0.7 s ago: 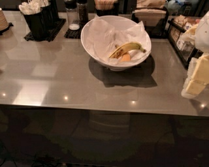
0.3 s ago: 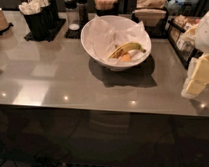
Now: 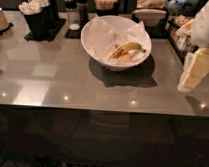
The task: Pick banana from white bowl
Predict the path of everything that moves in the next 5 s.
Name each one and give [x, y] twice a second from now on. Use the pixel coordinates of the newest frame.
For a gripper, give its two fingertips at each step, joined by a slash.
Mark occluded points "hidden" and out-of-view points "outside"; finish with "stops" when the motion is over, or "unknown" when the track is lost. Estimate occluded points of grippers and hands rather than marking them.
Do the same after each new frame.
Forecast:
robot gripper with yellow fingers: [183, 90]/[177, 34] [164, 69]/[153, 21] [158, 60]/[146, 14] [156, 55]/[145, 10] [150, 47]/[140, 7] [145, 42]/[137, 6] [142, 43]/[135, 11] [136, 47]/[132, 20] [133, 54]/[127, 28] [131, 59]/[123, 32] [129, 60]/[123, 36]

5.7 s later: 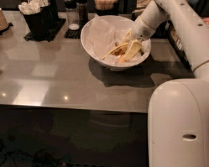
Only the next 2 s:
spotted yellow-green banana: [124, 50] [124, 50] [129, 44] [139, 36] [150, 33]
robot gripper with yellow fingers: [126, 60]/[122, 42] [126, 52]/[125, 43] [133, 46]/[131, 37] [143, 39]/[140, 27] [155, 38]/[153, 24]

